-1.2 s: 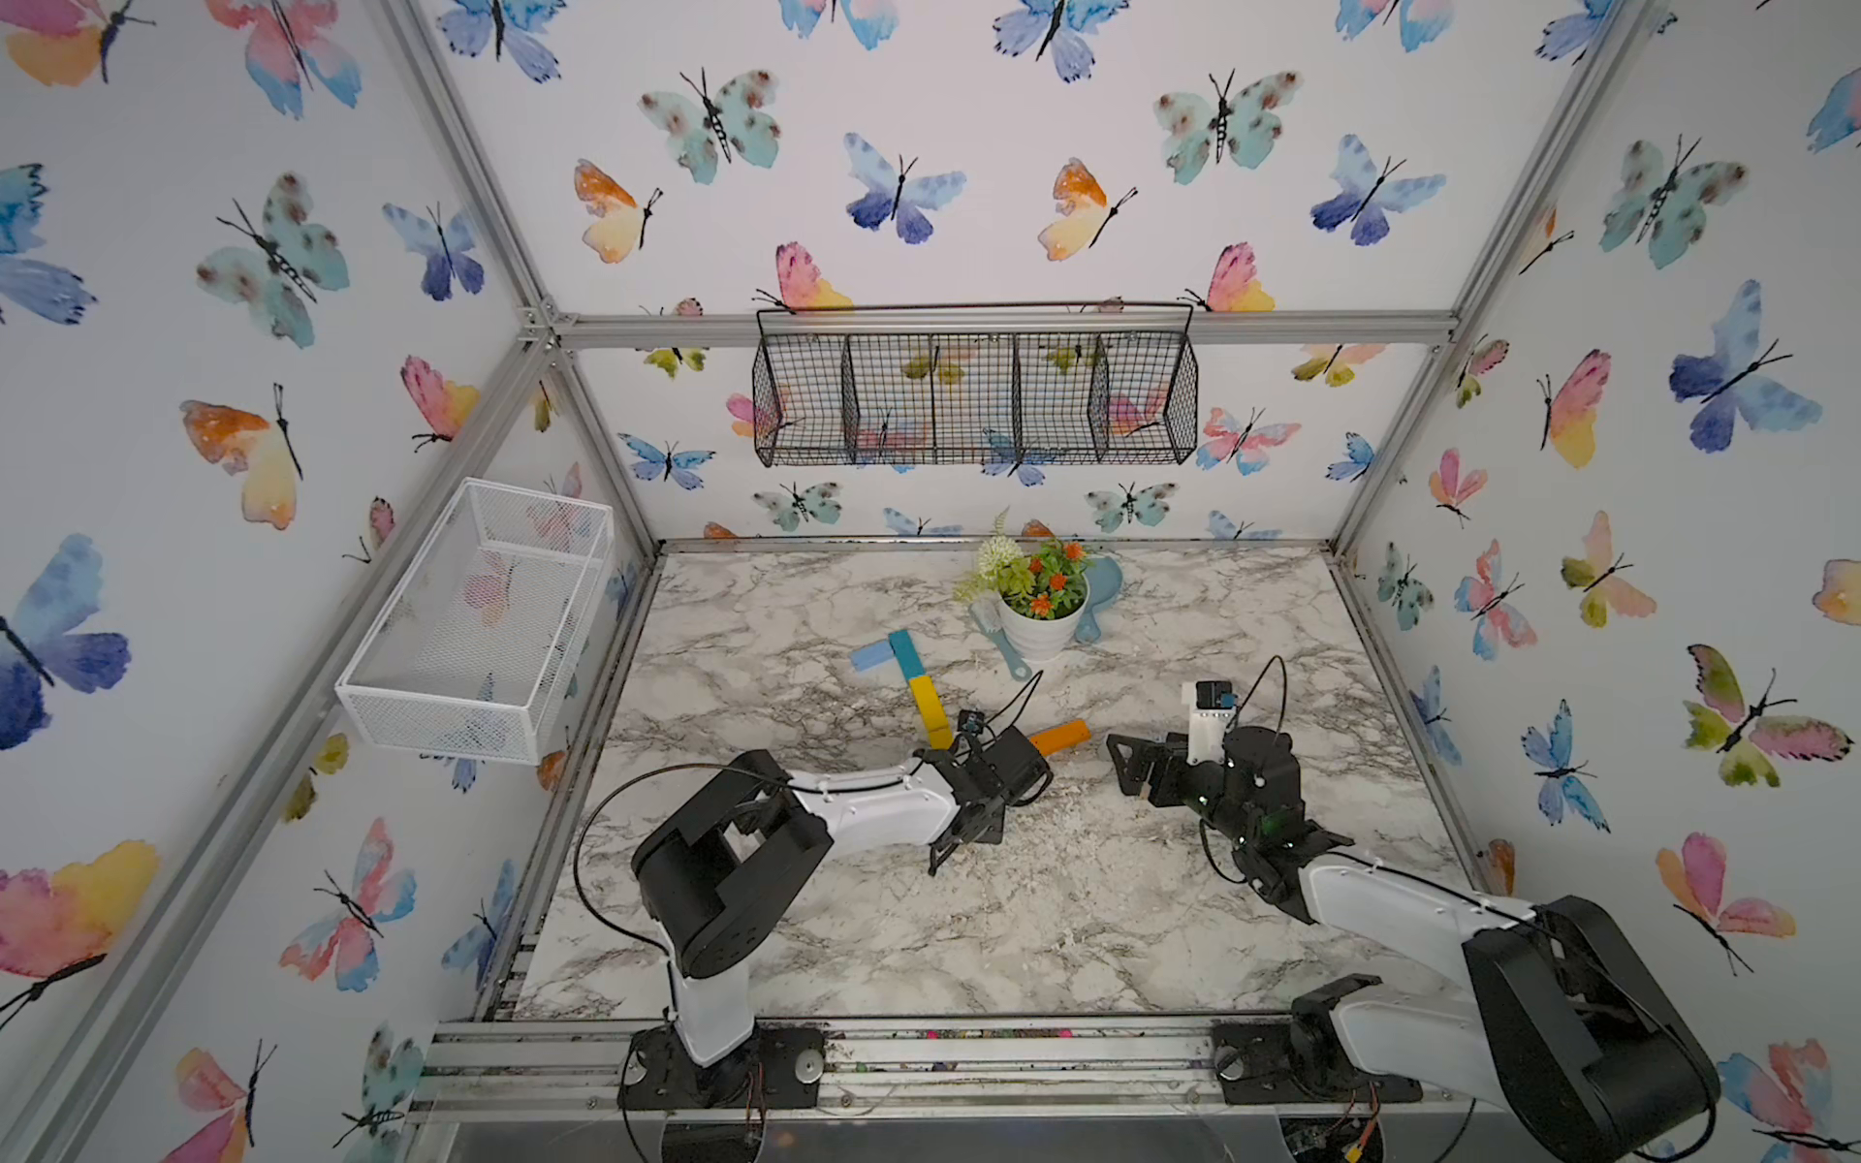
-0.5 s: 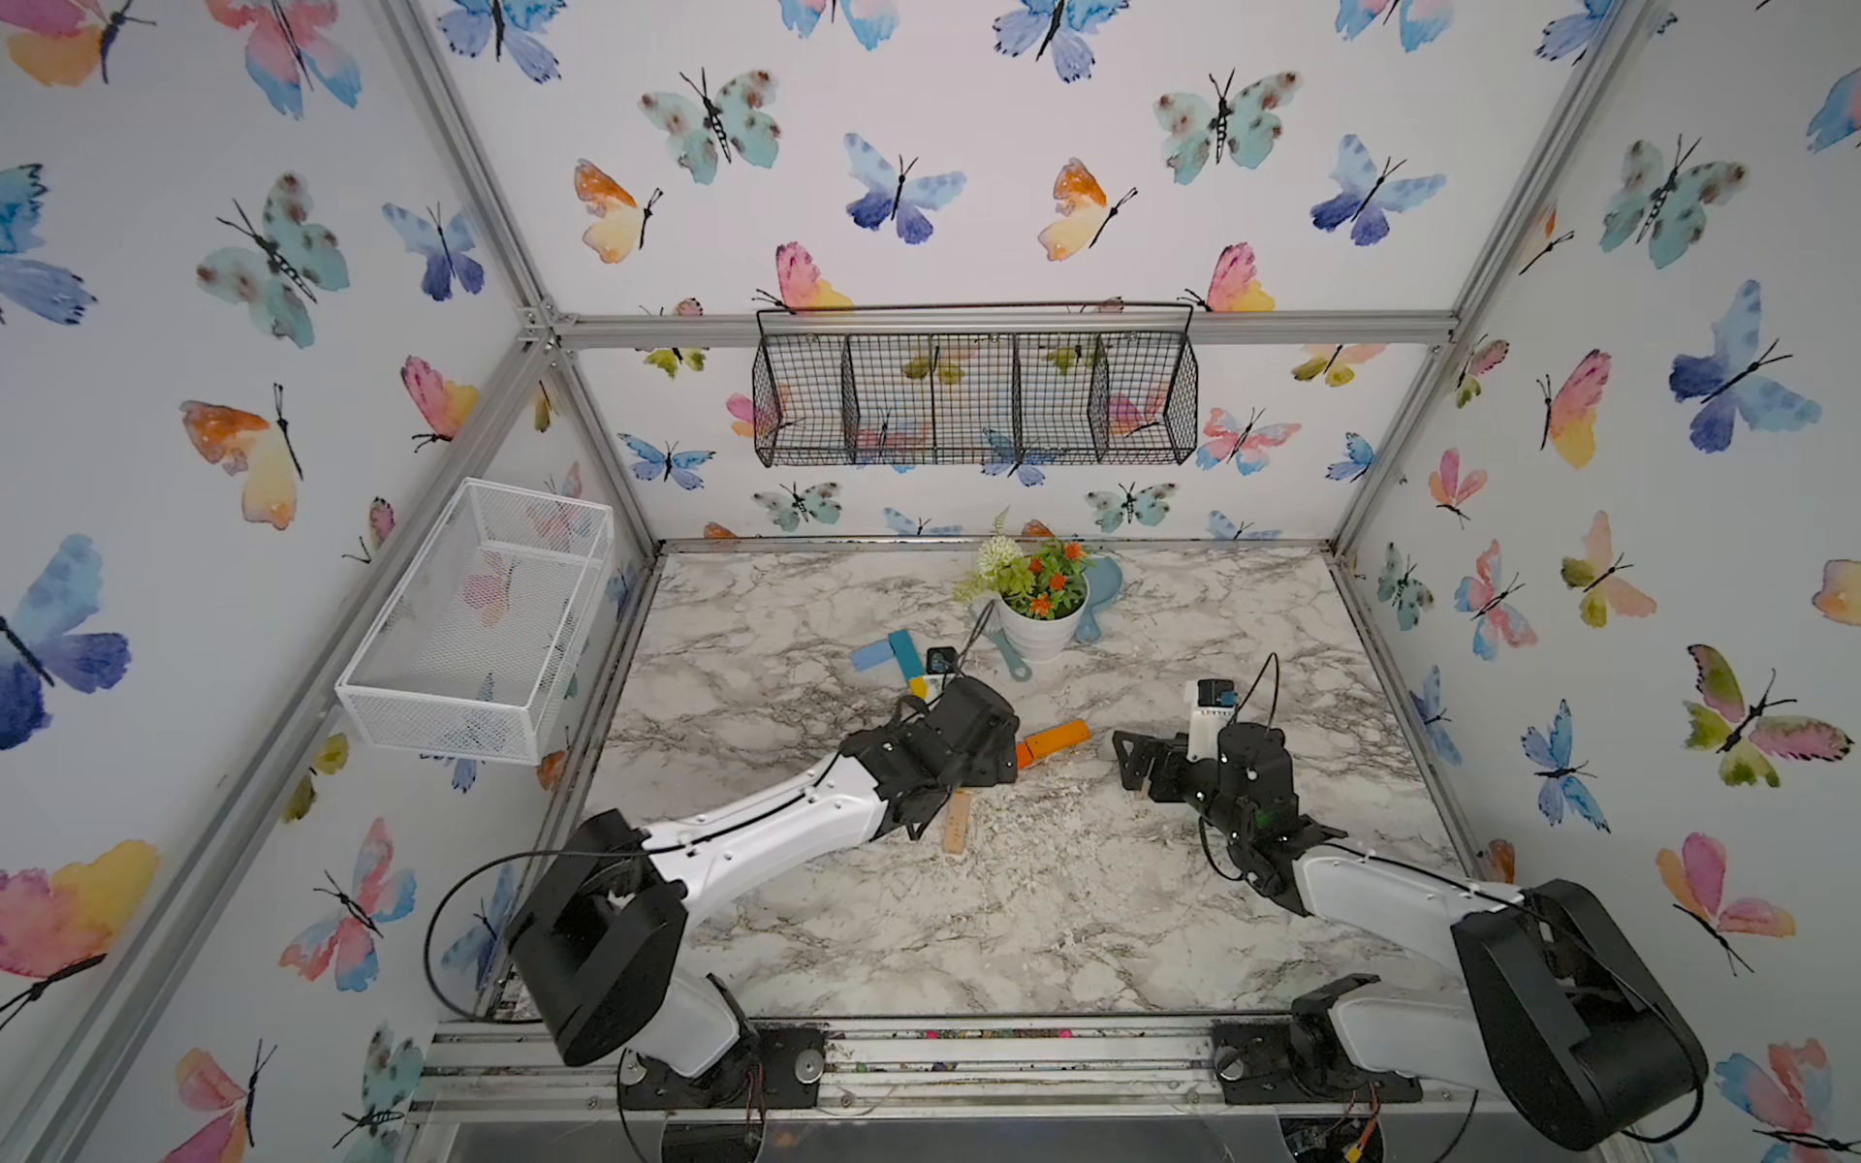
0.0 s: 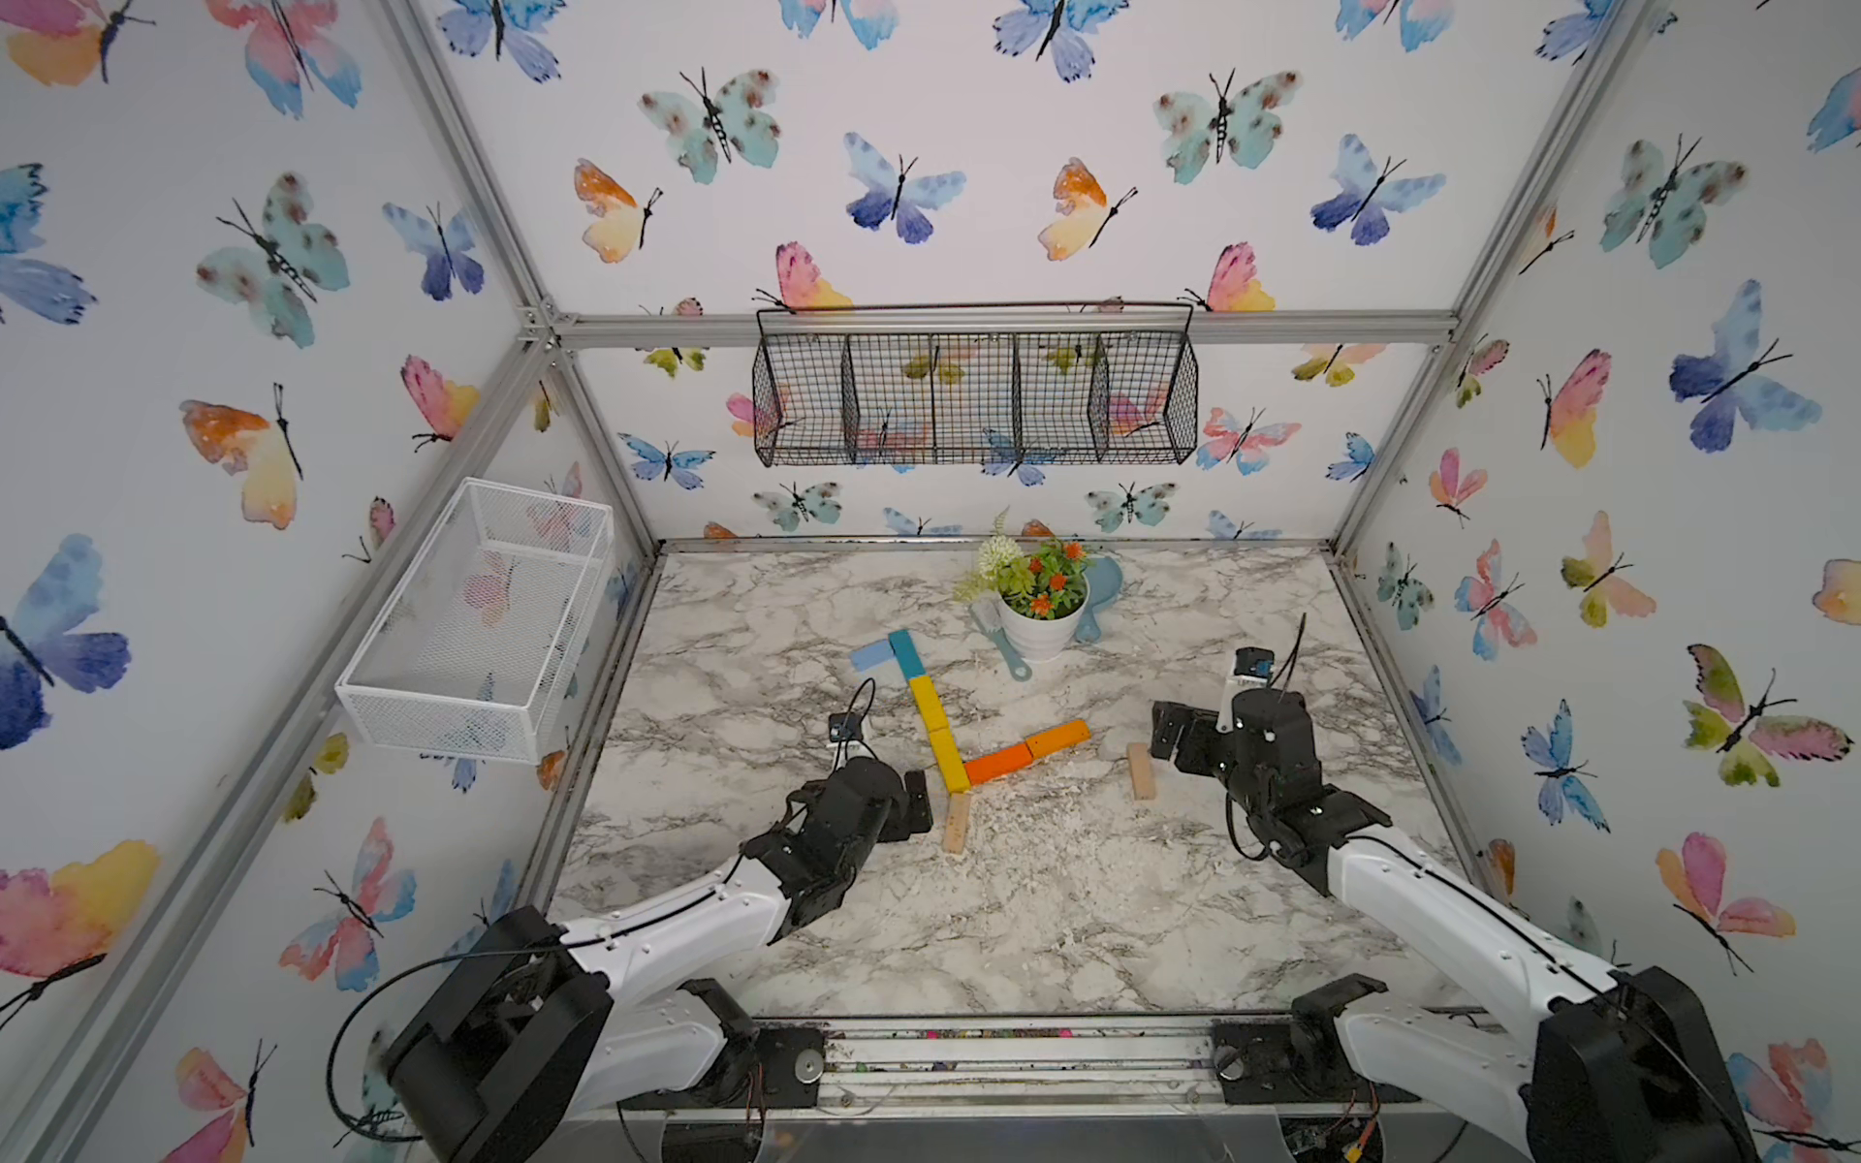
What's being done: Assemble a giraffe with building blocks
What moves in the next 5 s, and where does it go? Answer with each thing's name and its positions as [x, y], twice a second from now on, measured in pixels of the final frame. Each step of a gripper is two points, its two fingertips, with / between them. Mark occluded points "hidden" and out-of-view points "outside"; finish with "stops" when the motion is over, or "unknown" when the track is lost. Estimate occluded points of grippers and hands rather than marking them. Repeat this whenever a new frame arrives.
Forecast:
robot's right gripper: [1156, 707]/[1227, 719] [1139, 770]/[1185, 773] [1128, 774]/[1167, 774] [1133, 768]/[1158, 767] [1128, 771]/[1157, 768] [1108, 766]/[1124, 762] [1087, 780]/[1102, 773] stops

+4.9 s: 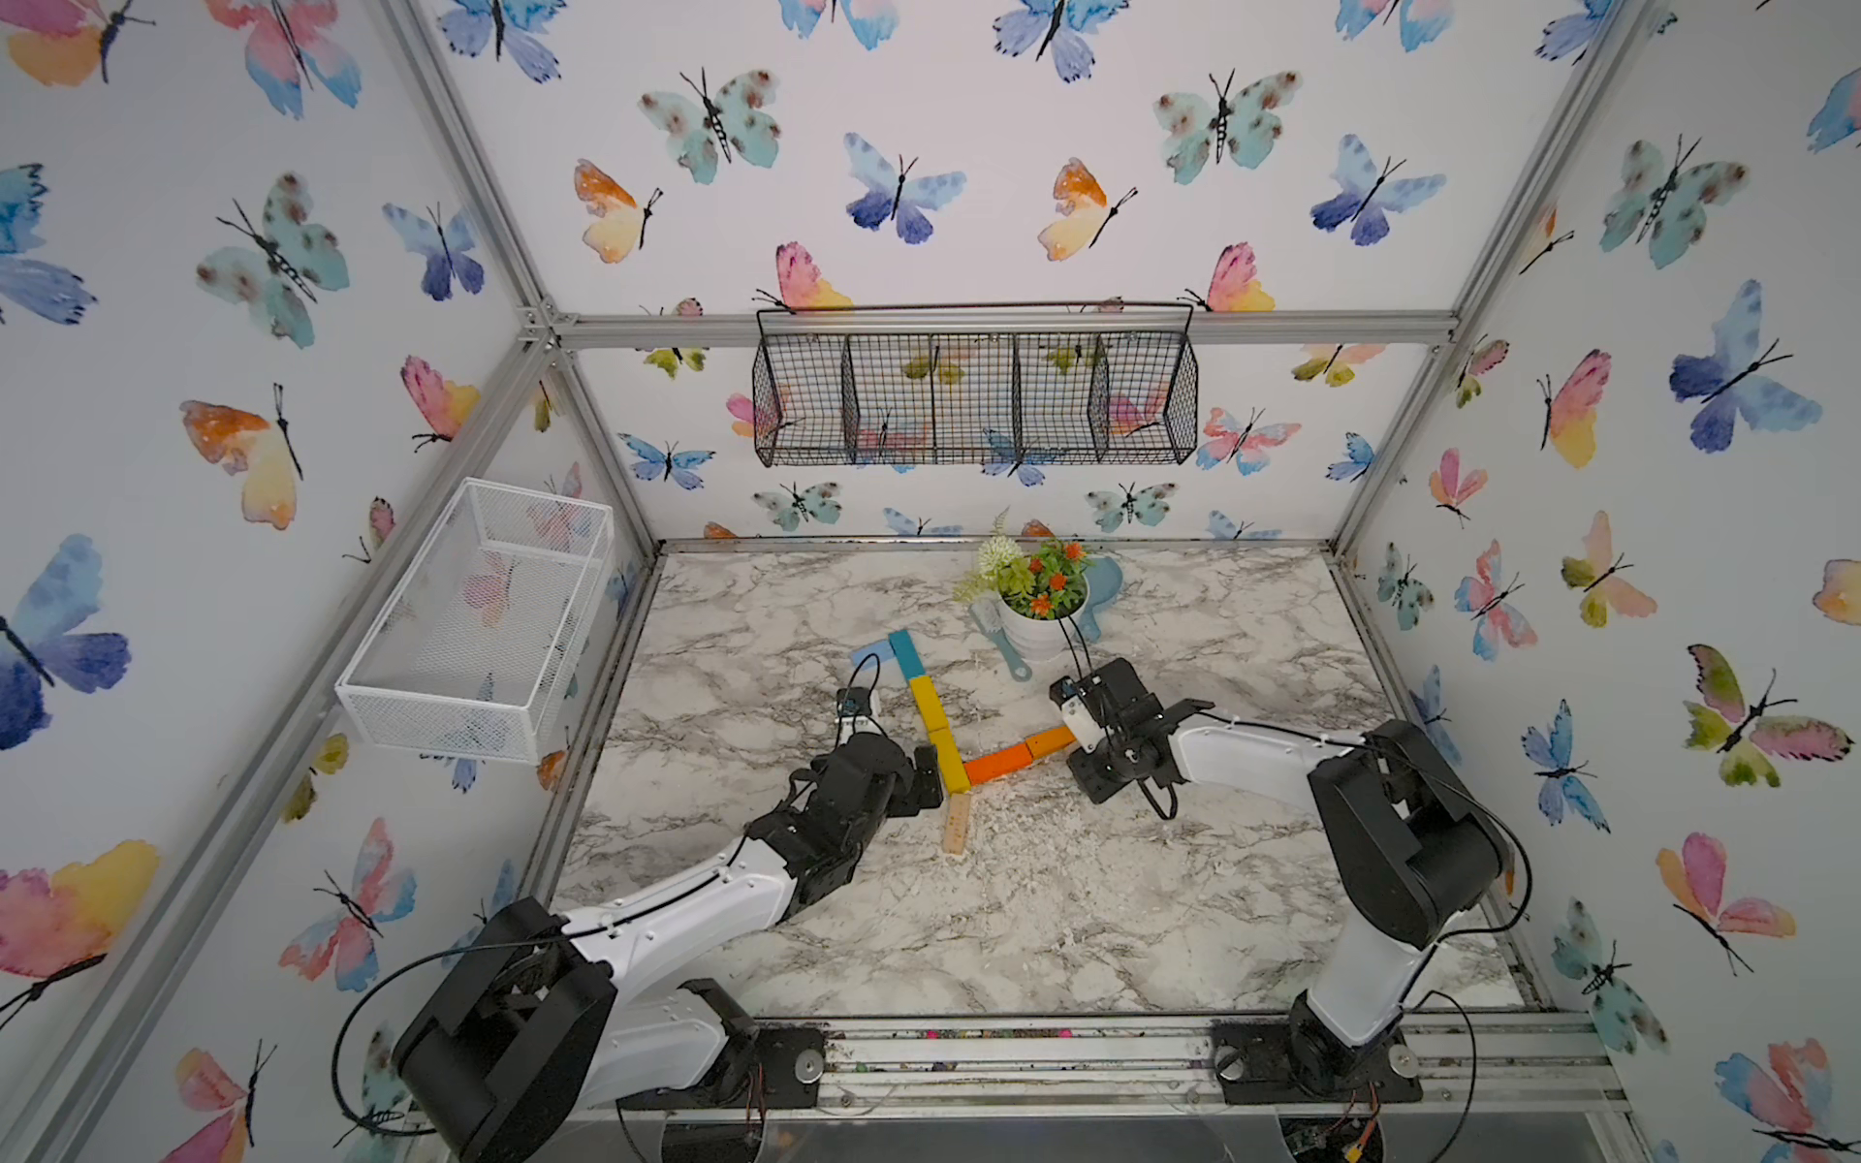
robot's left gripper: [861, 756]/[934, 751] [863, 757]/[936, 752] [872, 762]/[943, 759] [874, 756]/[945, 753] [874, 756]/[944, 753] [863, 752]/[935, 747] [842, 753]/[915, 751] [777, 715]/[858, 707] [719, 737]/[798, 728] [713, 738]/[793, 731] [708, 713]/[784, 706]
robot's right gripper: [1081, 774]/[1098, 762] [1077, 749]/[1110, 728] [1151, 712]/[1230, 690] [1187, 719]/[1262, 709] [1193, 697]/[1271, 695] [1222, 711]/[1299, 719] stops

